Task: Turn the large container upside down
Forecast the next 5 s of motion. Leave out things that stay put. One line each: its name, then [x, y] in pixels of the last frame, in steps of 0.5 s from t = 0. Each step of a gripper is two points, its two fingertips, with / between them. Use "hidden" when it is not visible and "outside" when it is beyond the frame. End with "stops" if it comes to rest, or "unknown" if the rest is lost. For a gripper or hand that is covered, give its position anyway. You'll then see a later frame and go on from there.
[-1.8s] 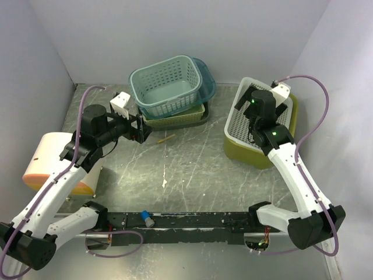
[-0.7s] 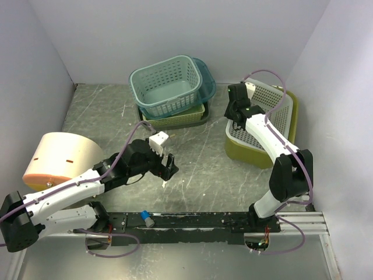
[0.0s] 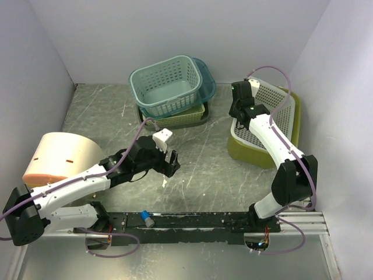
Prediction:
white perforated basket: [262, 120] [255, 120] [254, 104] [229, 90] [193, 123] [173, 164] [162, 179] [159, 183] stops
large olive green tub: [263, 129] [259, 128] [258, 127] [258, 127] [258, 127] [258, 127] [258, 127] [258, 127] [258, 127] [259, 123] [244, 119]
robot's left gripper: [164, 155]/[179, 165] [160, 153]/[177, 162] [152, 140]/[170, 148] [127, 122]/[148, 124] [97, 103]/[120, 100] [124, 109]/[145, 112] [142, 121]/[159, 125] [150, 126]/[166, 130] [172, 156]/[187, 163] [167, 157]/[183, 164] [165, 148]/[182, 153]
robot's right gripper: [236, 111]/[239, 111] [243, 103]/[245, 103] [251, 91]/[253, 91] [245, 67]/[247, 67] [200, 118]/[201, 117] [181, 147]/[181, 147] [175, 141]/[180, 146] [192, 117]/[210, 121] [225, 114]/[244, 120] [233, 117]/[234, 117] [246, 92]/[246, 93]

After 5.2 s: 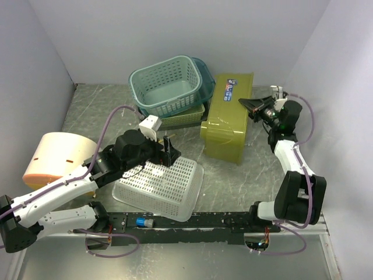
large olive green tub: [228, 118] [235, 121] [237, 121] [234, 125] [236, 128] [239, 130] [244, 123] [249, 116] [249, 116] [250, 116] [259, 113]
robot's left gripper: [163, 146]/[180, 152] [165, 147]/[181, 154] [169, 148]/[184, 156] [170, 149]/[186, 156] [170, 149]/[186, 157] [151, 136]/[169, 137] [139, 138]/[158, 136] [144, 141]/[162, 139] stops
robot's right gripper: [240, 100]/[240, 101] [259, 111]/[258, 112] [262, 125]/[259, 134] [263, 127]/[262, 142] [271, 126]/[279, 144] [207, 114]/[225, 117] [188, 151]/[208, 148] [239, 134]/[260, 141] [200, 119]/[220, 122] [199, 113]/[219, 118] [230, 121]/[250, 130]

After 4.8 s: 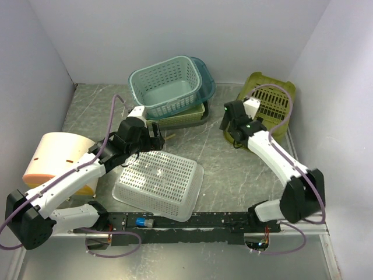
large olive green tub: [259, 113] [259, 113] [262, 113] [268, 115] stops
light blue perforated basket: [166, 86] [166, 86] [166, 86] [166, 86] [166, 86] [165, 84] [159, 72] [179, 74] [200, 102] [215, 113] [227, 116]
robot's left gripper: [145, 140]/[163, 139] [147, 140]/[165, 140] [142, 134]/[161, 135] [147, 125]/[166, 129] [164, 90]/[181, 100] [171, 101]/[181, 109] [179, 86]/[180, 86] [185, 85]/[186, 85] [197, 111]/[197, 111] [208, 117]/[208, 117] [218, 111]/[218, 111]
robot's right gripper: [228, 125]/[248, 133] [207, 110]/[227, 116] [215, 107]/[233, 115] [227, 121]/[246, 130] [220, 114]/[240, 122] [222, 117]/[243, 125] [225, 117]/[246, 125] [239, 98]/[262, 105] [235, 80]/[260, 83] [258, 84]/[283, 94] [257, 88]/[282, 98]

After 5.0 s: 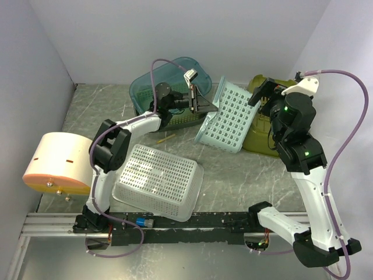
light blue perforated basket: [227, 116] [216, 112] [201, 107] [215, 115] [209, 113] [200, 115] [205, 117] [206, 118] [207, 120] [205, 121] [203, 120]
translucent teal tub: [170, 87] [165, 86] [147, 84] [143, 83] stops
pale green shallow basket: [169, 108] [164, 107] [149, 103] [145, 103] stops
dark grey tray: [170, 111] [165, 110] [150, 106] [147, 105] stops
robot's left gripper: [218, 110]/[218, 110] [205, 105]/[205, 105] [190, 101]/[190, 101] [208, 107]/[208, 107] [199, 102]/[199, 101] [195, 102]/[195, 101] [201, 108]/[208, 103] [192, 98]/[207, 99] [194, 102]/[211, 110] [190, 108]/[201, 113] [192, 109]/[195, 110]
robot's right gripper: [257, 88]/[282, 98] [251, 89]/[275, 98] [242, 92]/[266, 101] [241, 94]/[265, 101] [238, 98]/[261, 105] [238, 100]/[260, 108] [236, 101]/[259, 108] [234, 108]/[256, 116] [234, 111]/[256, 118] [234, 110]/[256, 118] [229, 111]/[251, 118]

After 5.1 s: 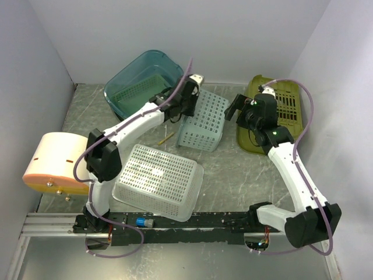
light blue perforated basket: [203, 120] [192, 116] [192, 117] [202, 118] [213, 119] [216, 119] [215, 114] [214, 103] [215, 97] stops
robot's left gripper: [190, 108]/[193, 109] [174, 107]/[177, 108] [172, 109]/[175, 109] [179, 118]/[181, 117] [189, 116]/[197, 115] [185, 110]/[198, 110] [157, 90]/[175, 93] [138, 99]/[156, 100] [150, 100]/[167, 104] [158, 103]/[171, 110] [154, 98]/[166, 105]
robot's right gripper: [226, 111]/[245, 119] [213, 119]/[225, 128] [208, 115]/[216, 122] [210, 116]/[221, 122] [223, 110]/[240, 113] [217, 123]/[234, 125] [188, 137]/[204, 141] [190, 105]/[205, 112] [197, 109]/[213, 114] [214, 113]/[233, 118] [215, 116]/[235, 121]

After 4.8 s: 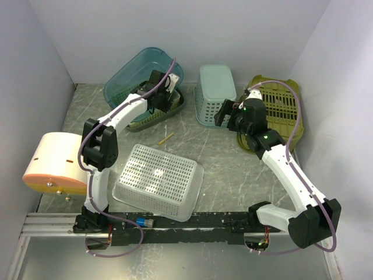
translucent teal tub: [143, 83] [143, 83] [140, 83] [135, 67] [165, 84] [200, 111] [226, 142] [227, 162] [224, 163] [221, 165] [219, 166]
robot's left gripper: [155, 101]/[167, 108] [154, 100]/[164, 106] [160, 102]/[161, 102] [157, 84]/[158, 85] [169, 88]/[170, 89] [197, 117]/[197, 117] [218, 144]/[218, 144] [221, 156]/[220, 156] [210, 160]/[210, 160] [202, 157]/[206, 157] [188, 159]/[199, 160]
robot's right gripper: [216, 116]/[236, 120] [216, 117]/[235, 121] [216, 117]/[236, 121] [215, 117]/[234, 121] [227, 101]/[249, 107] [267, 81]/[292, 93] [266, 83]/[290, 95] [262, 85]/[286, 96] [233, 104]/[255, 112] [218, 124]/[237, 132] [221, 131]/[240, 139]

